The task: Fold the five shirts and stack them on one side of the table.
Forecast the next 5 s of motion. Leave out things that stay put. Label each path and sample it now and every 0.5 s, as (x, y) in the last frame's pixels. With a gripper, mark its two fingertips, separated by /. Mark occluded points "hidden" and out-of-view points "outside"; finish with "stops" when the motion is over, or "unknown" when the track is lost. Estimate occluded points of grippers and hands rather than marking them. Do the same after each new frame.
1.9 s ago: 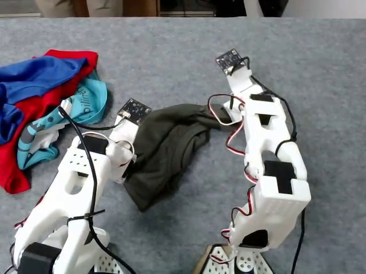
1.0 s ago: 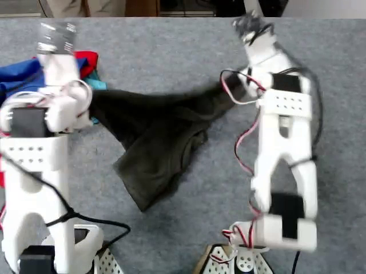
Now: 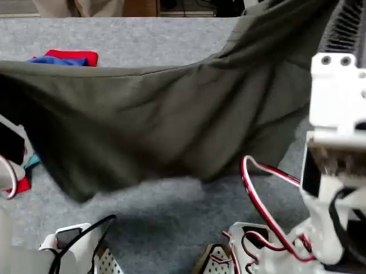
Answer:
dark olive T-shirt with white print: (174, 108) (189, 115) (221, 109) (203, 110) (201, 106) (199, 102) (192, 98) (180, 95) (167, 91) (170, 98) (176, 108)
left gripper: (0, 71)/(0, 65) (2, 82)/(4, 77) (11, 133)/(18, 131) (10, 140)/(16, 138) (6, 123)/(11, 121) (2, 106)/(6, 103) (12, 86)/(15, 83) (42, 60)/(46, 58) (72, 35)/(77, 33) (87, 51)/(92, 50) (99, 77)/(104, 77)
right gripper: (349, 0)/(360, 0) (345, 1)/(354, 1) (358, 5)/(363, 5) (341, 0)/(355, 0) (342, 0)/(356, 0) (343, 0)/(358, 0) (325, 0)/(338, 0) (277, 2)/(286, 1) (228, 3)/(235, 1) (223, 17)/(228, 15) (228, 36)/(233, 33)

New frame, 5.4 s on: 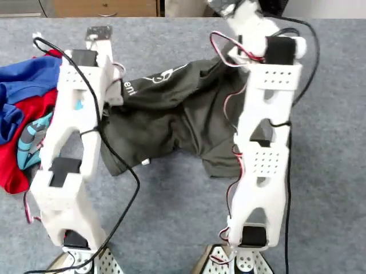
dark olive T-shirt with white print: (181, 115) (184, 118) (184, 121) (185, 124) (186, 124) (186, 124) (185, 125) (184, 125) (182, 124) stops
left gripper: (109, 99)/(113, 99) (104, 136)/(109, 136) (105, 144)/(110, 144) (104, 152)/(108, 153) (106, 159)/(112, 161) (107, 172)/(122, 183) (103, 147)/(118, 150) (98, 122)/(113, 118) (93, 114)/(103, 111) (87, 106)/(93, 104) (88, 98)/(101, 93)
right gripper: (233, 50)/(237, 47) (248, 50)/(253, 47) (253, 91)/(258, 88) (255, 137)/(260, 134) (257, 152)/(262, 150) (254, 154)/(265, 148) (246, 127)/(258, 121) (238, 99)/(250, 94) (240, 97)/(250, 93) (243, 95)/(250, 92) (240, 87)/(250, 83)

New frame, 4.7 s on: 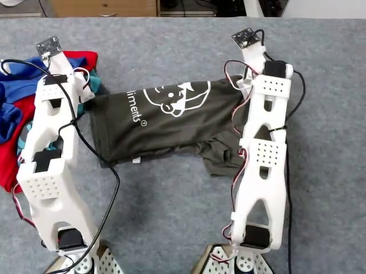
left gripper: (86, 104)/(92, 102) (93, 104)/(108, 100) (108, 140)/(120, 138) (105, 137)/(116, 134) (104, 126)/(115, 123) (110, 146)/(121, 144) (105, 159)/(114, 158) (101, 140)/(111, 138) (98, 123)/(109, 122) (95, 121)/(105, 120) (84, 128)/(94, 127)
right gripper: (243, 94)/(250, 91) (243, 85)/(253, 81) (257, 93)/(267, 90) (263, 114)/(272, 112) (264, 105)/(273, 103) (257, 125)/(266, 123) (260, 145)/(269, 143) (256, 127)/(266, 125) (253, 115)/(263, 112) (250, 121)/(260, 118) (241, 118)/(251, 116)

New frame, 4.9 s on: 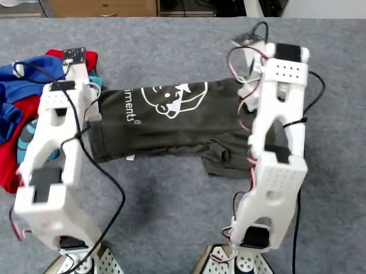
left gripper: (89, 123)/(100, 122) (64, 150)/(74, 147) stops
right gripper: (245, 112)/(255, 110) (226, 143)/(236, 139) (218, 151)/(227, 147) (214, 157)/(223, 153) (215, 161)/(223, 157) (217, 166)/(226, 161) (222, 168)/(231, 163) (229, 172)/(239, 167) (237, 176)/(246, 172) (239, 174)/(245, 172) (240, 158)/(244, 156)

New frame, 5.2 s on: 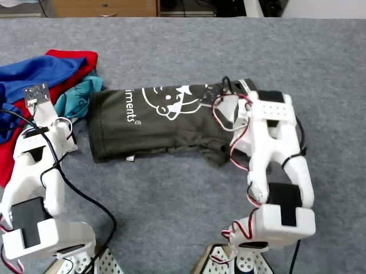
left gripper: (65, 148)/(75, 146) (65, 148)/(75, 146) (65, 148)/(76, 146) (66, 148)/(77, 146) (66, 148)/(77, 146) (66, 148)/(77, 146) (66, 148)/(77, 146) (66, 148)/(77, 146) (66, 148)/(77, 146) (66, 148)/(77, 146) (68, 135)/(79, 131)
right gripper: (240, 149)/(244, 147) (234, 132)/(238, 130) (230, 115)/(235, 113) (234, 107)/(243, 105) (239, 128)/(248, 125) (226, 136)/(234, 133) (215, 112)/(223, 109) (230, 110)/(238, 107) (249, 114)/(256, 111) (254, 118)/(261, 115) (282, 90)/(291, 85)

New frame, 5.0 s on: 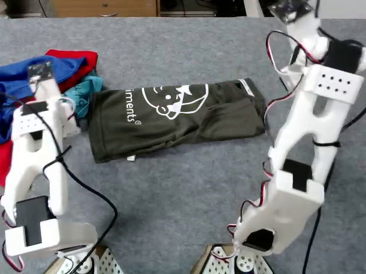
dark olive T-shirt with white print: (176, 116) (176, 116) (176, 116) (176, 116) (177, 116) (188, 114) (205, 114) (216, 113) (221, 111) stops
left gripper: (68, 135)/(79, 131) (82, 131)/(99, 126) (86, 129)/(106, 124) (91, 129)/(107, 124) (99, 121)/(104, 120) (123, 105)/(128, 105) (175, 106)/(180, 107) (213, 107)/(218, 108) (238, 109)/(247, 110) (243, 110)/(262, 111) (242, 109)/(267, 110)
right gripper: (282, 90)/(291, 85) (278, 114)/(287, 114) (295, 113)/(303, 115) (296, 113)/(304, 115) (299, 113)/(306, 115) (301, 114)/(309, 116) stops

